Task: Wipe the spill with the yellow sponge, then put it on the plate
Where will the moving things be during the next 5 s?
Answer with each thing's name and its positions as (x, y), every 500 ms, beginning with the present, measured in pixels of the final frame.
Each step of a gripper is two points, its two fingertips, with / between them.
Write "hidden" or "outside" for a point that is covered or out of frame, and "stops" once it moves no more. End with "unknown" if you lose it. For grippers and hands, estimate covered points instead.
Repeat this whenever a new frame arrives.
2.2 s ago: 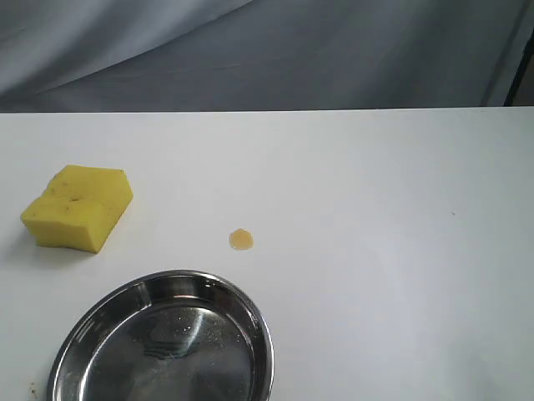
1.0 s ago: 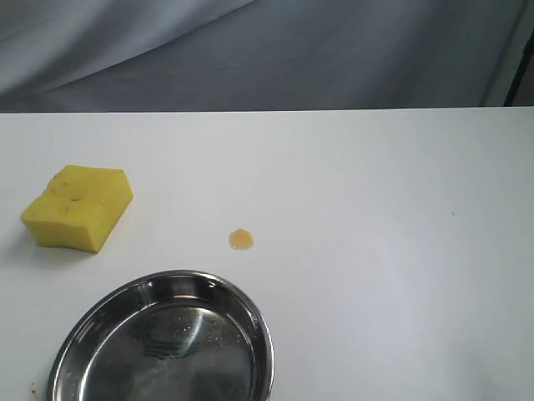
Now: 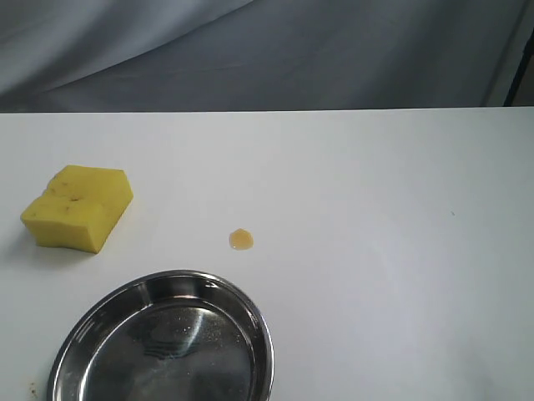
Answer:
yellow sponge: (78, 208) (78, 208) (78, 208) (78, 208) (78, 208) (79, 210) (101, 186) (164, 196) (226, 229) (203, 222) (216, 227)
robot's left gripper: outside outside (3, 172)/(3, 172) (60, 159)/(76, 156) (67, 190)/(88, 190) (80, 204)/(83, 204) (91, 181)/(92, 181) (181, 164)/(182, 164) (225, 220)/(226, 221) (180, 210)/(181, 210) (224, 223)/(225, 223)

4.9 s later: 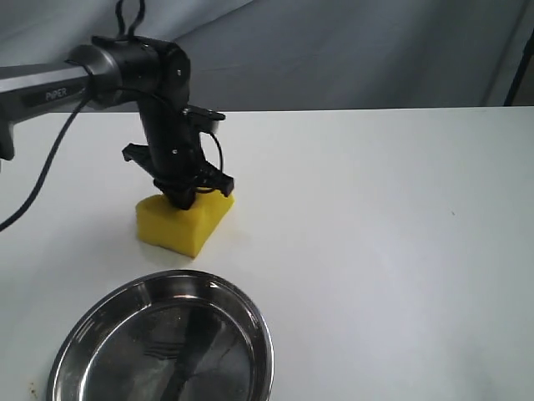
yellow sponge: (184, 216) (268, 243) (214, 223) (177, 216) (244, 254) (265, 269) (230, 248) (195, 227) (274, 263) (278, 261) (160, 216)
robot's left gripper: (190, 214)/(190, 215) (286, 246)/(287, 246) (202, 216)/(202, 216) (162, 211)/(162, 211) (261, 258)/(262, 258) (292, 279)/(293, 279) (212, 230)/(213, 230) (183, 220)/(184, 220) (281, 264)/(282, 264) (274, 257)/(275, 257) (157, 216)/(158, 216)

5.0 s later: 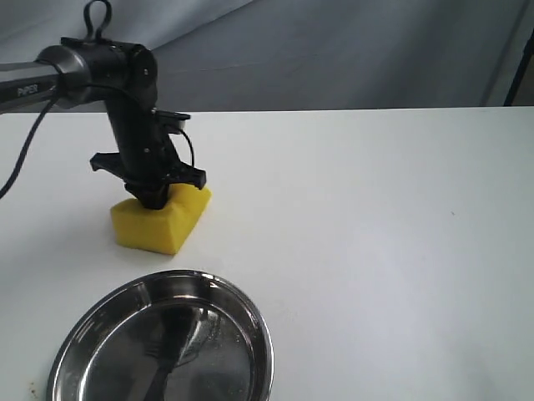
yellow sponge: (160, 216) (230, 195) (300, 174) (245, 195) (144, 331) (159, 351) (171, 348) stops
robot's left gripper: (157, 216)/(158, 216) (212, 233)/(212, 234) (298, 163)/(299, 163) (249, 164)/(250, 165) (146, 316)/(147, 317) (153, 349)/(158, 353) (144, 321)/(177, 345) (109, 257)/(109, 257) outside outside outside

